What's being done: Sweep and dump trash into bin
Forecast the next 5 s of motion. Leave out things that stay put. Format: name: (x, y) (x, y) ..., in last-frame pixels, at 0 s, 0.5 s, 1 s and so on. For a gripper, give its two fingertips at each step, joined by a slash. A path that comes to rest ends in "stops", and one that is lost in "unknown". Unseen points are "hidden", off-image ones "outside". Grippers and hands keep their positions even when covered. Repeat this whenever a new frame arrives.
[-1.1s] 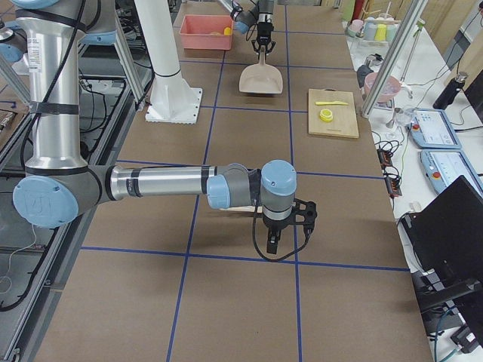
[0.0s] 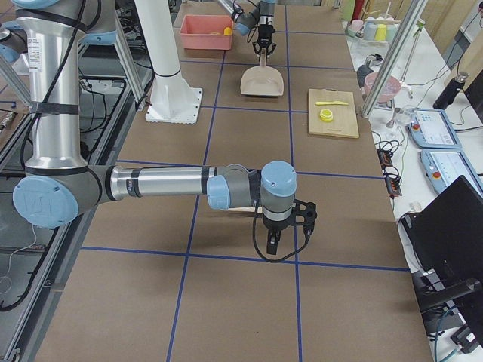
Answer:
robot's left gripper: (263, 67)/(258, 67) (266, 67)/(254, 66) (269, 56)/(254, 56) (270, 37)/(256, 38) (275, 17)/(265, 21) (271, 7)/(268, 11) outside/(267, 5) stops

